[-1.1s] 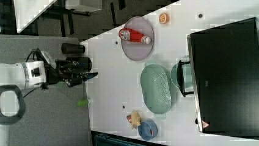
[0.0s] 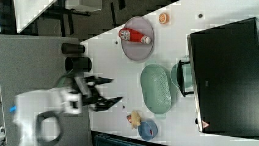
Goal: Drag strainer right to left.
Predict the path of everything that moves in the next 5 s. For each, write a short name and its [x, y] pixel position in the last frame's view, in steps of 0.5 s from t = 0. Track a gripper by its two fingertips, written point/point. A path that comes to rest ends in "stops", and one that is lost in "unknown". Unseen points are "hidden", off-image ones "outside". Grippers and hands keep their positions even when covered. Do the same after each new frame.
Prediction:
green oval strainer: [156, 89] [156, 89] [155, 89] [150, 88] [146, 88] [140, 90] [133, 92] [124, 92] [116, 92] [110, 92] [107, 92]
black robot gripper: [113, 80]/[123, 97] [139, 81]/[144, 98] [152, 82]/[154, 98] [148, 82]/[150, 98] [145, 82]/[146, 98] [139, 84]/[140, 99] [131, 85]/[131, 100] [122, 85]/[122, 99] [115, 85]/[116, 98] [110, 86]/[111, 99] [109, 90]/[110, 103]

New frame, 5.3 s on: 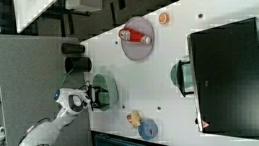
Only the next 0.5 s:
black robot gripper: [108, 92]/[109, 104] [82, 79]/[88, 94]

